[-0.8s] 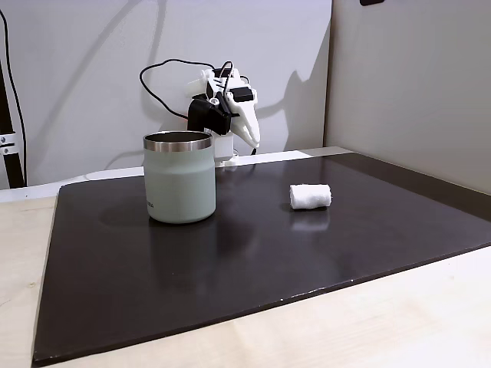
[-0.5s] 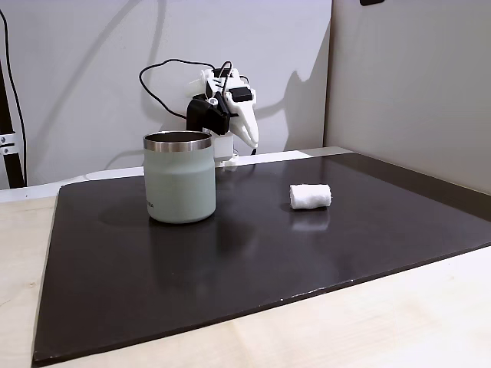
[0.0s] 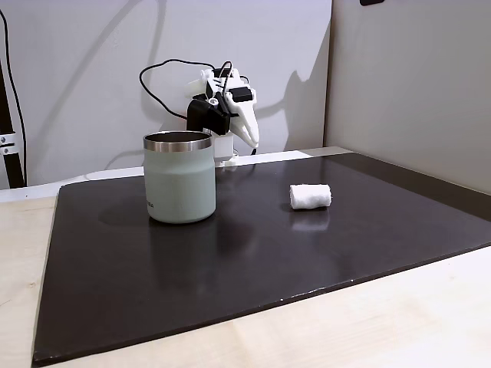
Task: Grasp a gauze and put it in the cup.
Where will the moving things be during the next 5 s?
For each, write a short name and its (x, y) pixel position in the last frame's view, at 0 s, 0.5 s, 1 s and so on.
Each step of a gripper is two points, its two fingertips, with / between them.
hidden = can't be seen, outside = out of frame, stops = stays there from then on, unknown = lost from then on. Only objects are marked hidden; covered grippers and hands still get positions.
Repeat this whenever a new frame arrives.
white gauze roll: (310, 196) (310, 196) (310, 196) (310, 196) (310, 196) (311, 197) (312, 196) (309, 175) (282, 132) (229, 94) (187, 82)
white robot gripper: (257, 146)/(254, 148) (270, 122)/(267, 123) (292, 127)/(289, 129) (307, 140)/(305, 142) (293, 186)/(297, 182) (303, 201)/(304, 190) (310, 207)/(310, 196) (308, 185)/(308, 178) (279, 142)/(283, 136) (224, 101)/(234, 98) (179, 89)/(194, 88)

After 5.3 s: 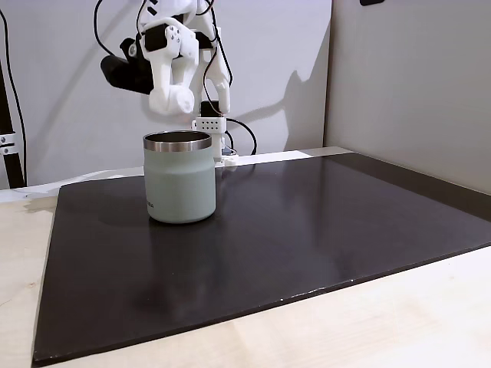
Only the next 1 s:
white gauze roll: (171, 100) (167, 113) hidden
white robot gripper: (163, 108)/(179, 107) (157, 121)/(174, 120) (141, 111)/(180, 127)

